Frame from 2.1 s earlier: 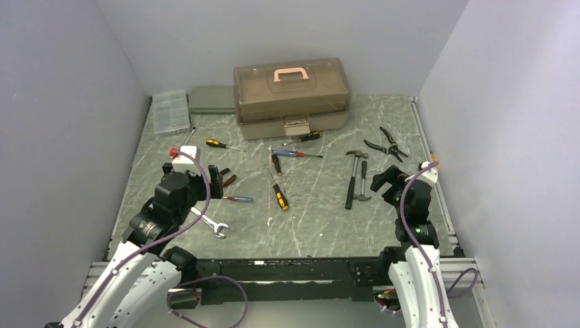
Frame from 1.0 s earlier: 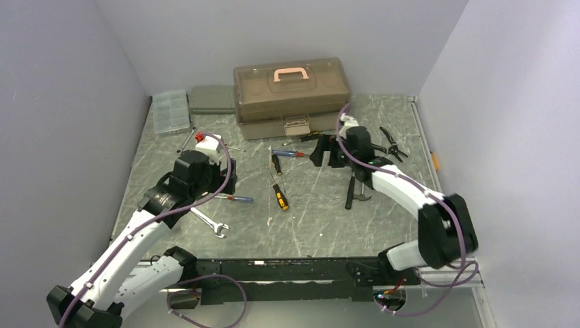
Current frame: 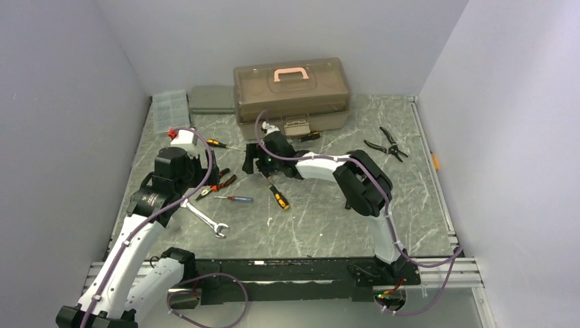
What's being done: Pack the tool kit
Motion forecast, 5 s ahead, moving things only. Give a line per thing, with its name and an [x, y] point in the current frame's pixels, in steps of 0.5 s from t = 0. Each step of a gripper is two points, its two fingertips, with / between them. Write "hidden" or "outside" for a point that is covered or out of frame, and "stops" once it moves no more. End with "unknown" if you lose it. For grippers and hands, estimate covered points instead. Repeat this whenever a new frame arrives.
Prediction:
robot's left gripper: [189, 169]/[217, 168] [191, 169]/[218, 168] [194, 167]/[221, 166] [208, 140]/[231, 133] [206, 100]/[223, 89] [222, 85]/[233, 73] [234, 90]/[242, 77] [234, 103]/[242, 92] [231, 95]/[242, 84] [231, 95]/[245, 85] [231, 90]/[245, 84]
robot's right gripper: [243, 168]/[264, 166] [257, 151]/[279, 153] [308, 143]/[328, 151] [324, 131]/[344, 140] [363, 103]/[376, 118] [353, 81]/[361, 96] [346, 85]/[351, 99] [346, 94]/[353, 109] [343, 86]/[354, 100] [329, 82]/[344, 92] [330, 85]/[343, 91]

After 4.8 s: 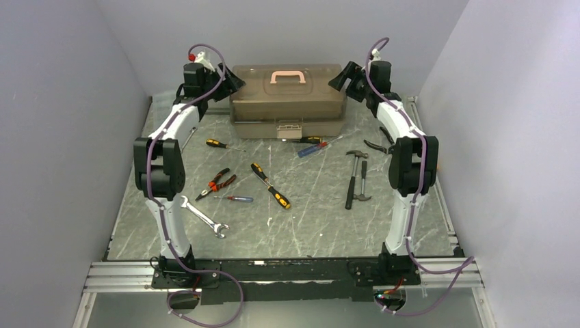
translucent brown toolbox: [288, 101] [288, 102] [293, 103] [303, 105] [304, 107] [290, 112] [289, 118] [299, 124] [283, 127] stops
long blue and red screwdriver: [318, 147] [318, 147] [319, 149] [321, 153] [323, 156] [324, 159] [325, 162] [327, 164] [328, 165] [328, 166] [337, 171]
black and yellow screwdriver: [304, 140] [304, 140] [304, 142] [305, 145] [306, 149] [305, 153] [305, 157] [306, 163] [306, 167] stops
robot's left gripper: [231, 91]/[245, 84] [231, 98]/[246, 92] [232, 104]/[247, 99] [251, 109]/[266, 103] [252, 124]/[268, 117] [223, 106]/[241, 98] [230, 121]/[248, 113] [256, 150]/[276, 145] [214, 123]/[235, 116] [215, 97]/[233, 91] [230, 90]/[241, 86]
robot's right gripper: [329, 84]/[343, 92] [331, 90]/[344, 97] [332, 94]/[346, 101] [345, 89]/[360, 97] [346, 89]/[361, 96] [322, 106]/[338, 114] [331, 106]/[347, 113] [343, 100]/[359, 105] [321, 115]/[339, 119] [322, 117]/[340, 122] [331, 135]/[351, 141]

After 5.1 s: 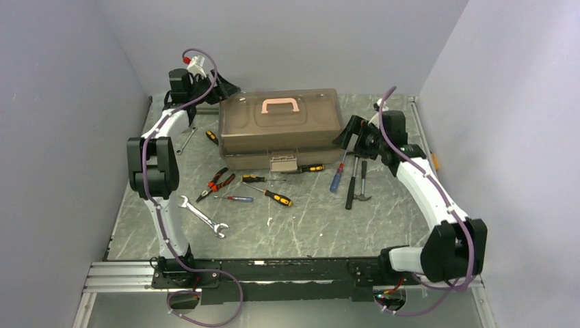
translucent brown toolbox: [282, 130] [285, 134] [290, 140] [287, 139] [290, 140] [292, 140] [293, 140] [293, 140] [290, 140] stops
large black and yellow screwdriver: [269, 195] [270, 197] [278, 210] [280, 212] [284, 218] [283, 223] stops
black and yellow screwdriver: [261, 179] [266, 183] [288, 199] [299, 201] [316, 206] [322, 211] stops
black and yellow screwdriver: [305, 169] [305, 174] [309, 183] [311, 183] [316, 180] stops
small blue and red screwdriver: [235, 198] [234, 200] [228, 210] [222, 218] stops
robot's left gripper: [229, 94]/[240, 90] [230, 107]/[241, 103] [235, 133]/[249, 130] [240, 142]/[256, 140] [257, 153]/[273, 154] [247, 139]/[267, 137] [254, 139]/[272, 135] [253, 141]/[268, 135] [255, 142]/[268, 135] [248, 131]/[264, 125] [245, 127]/[263, 121]
robot's right gripper: [334, 141]/[354, 149] [332, 153]/[347, 160] [326, 147]/[339, 154] [323, 137]/[336, 145] [328, 126]/[342, 134] [328, 122]/[342, 131] [316, 127]/[331, 137] [312, 122]/[327, 128] [314, 118]/[323, 120] [307, 117]/[316, 119] [285, 106]/[294, 107]

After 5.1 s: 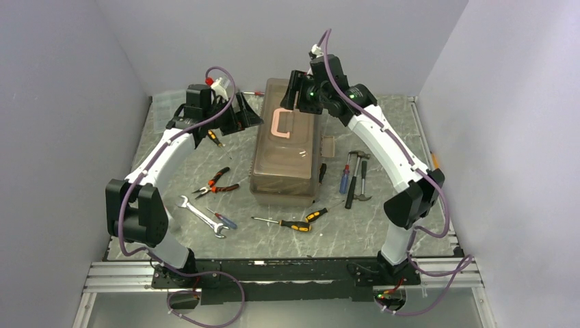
robot's left gripper: [245, 128]/[262, 121] [239, 126]/[257, 120] [233, 127]/[248, 122] [249, 128]/[249, 128] [257, 131]/[257, 131] [257, 130]/[257, 130] [246, 112]/[248, 112] [260, 115]/[265, 111] [274, 112]/[281, 103] [281, 115]/[290, 107] [280, 115]/[287, 110]
robot's right gripper: [283, 104]/[300, 107] [273, 111]/[293, 117] [267, 117]/[280, 122] [269, 118]/[282, 122] [268, 117]/[278, 123] [265, 118]/[272, 125] [270, 117]/[275, 123] [272, 116]/[277, 123] [272, 116]/[277, 123] [269, 114]/[278, 124] [272, 114]/[285, 125]

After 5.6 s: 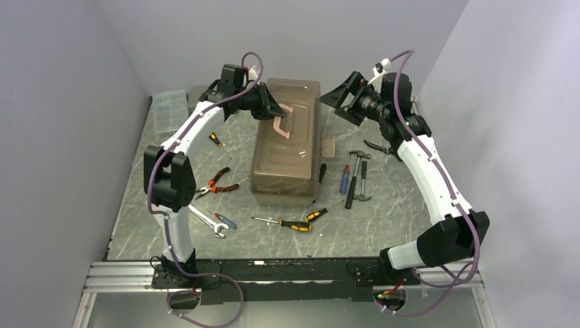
translucent brown toolbox: [286, 141] [285, 140] [285, 140] [281, 138] [276, 136] [272, 135] [270, 134] [268, 133] stops
robot's left gripper: [285, 116]/[286, 115] [284, 115]/[285, 114] [278, 110]/[279, 108] [271, 106]/[272, 105] [261, 104]/[262, 103] [254, 103]/[255, 102] [251, 101]/[252, 100] [247, 101]/[248, 99] [240, 104]/[247, 96] [223, 104]/[235, 94] [210, 97]/[226, 89]
robot's right gripper: [321, 99]/[335, 110] [333, 123]/[348, 135] [337, 137]/[341, 140] [323, 143]/[324, 143] [306, 129]/[307, 130] [302, 127]/[303, 127] [299, 124]/[300, 125] [297, 121]/[298, 122] [288, 118]/[290, 119] [285, 116]/[286, 117] [281, 114]/[283, 115]

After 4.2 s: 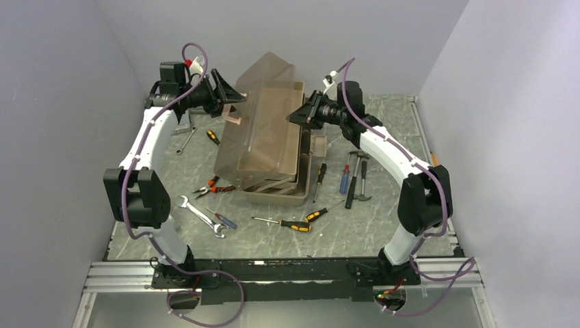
translucent brown toolbox: [266, 132] [265, 132] [264, 131] [261, 130] [251, 130] [255, 130] [254, 130] [248, 130] [248, 134] [261, 136] [264, 138]
black and yellow screwdriver: [320, 180] [320, 180] [320, 180] [320, 180] [320, 180] [320, 180] [320, 180] [320, 180] [320, 180] [328, 182] [333, 182]
robot's left gripper: [235, 108]/[245, 99] [214, 102]/[229, 93] [214, 95]/[231, 88] [206, 98]/[230, 98] [192, 124]/[209, 113] [203, 124]/[214, 113] [204, 123]/[216, 114] [190, 125]/[202, 114] [180, 131]/[194, 119] [183, 149]/[197, 136] [189, 147]/[202, 133]
robot's right gripper: [287, 118]/[288, 119] [284, 114]/[285, 115] [276, 111]/[277, 113] [258, 106]/[260, 107] [252, 106]/[254, 107] [279, 105]/[290, 109] [313, 123]/[327, 129] [303, 142]/[316, 145] [307, 120]/[323, 122] [312, 126]/[324, 127] [314, 123]/[325, 124]

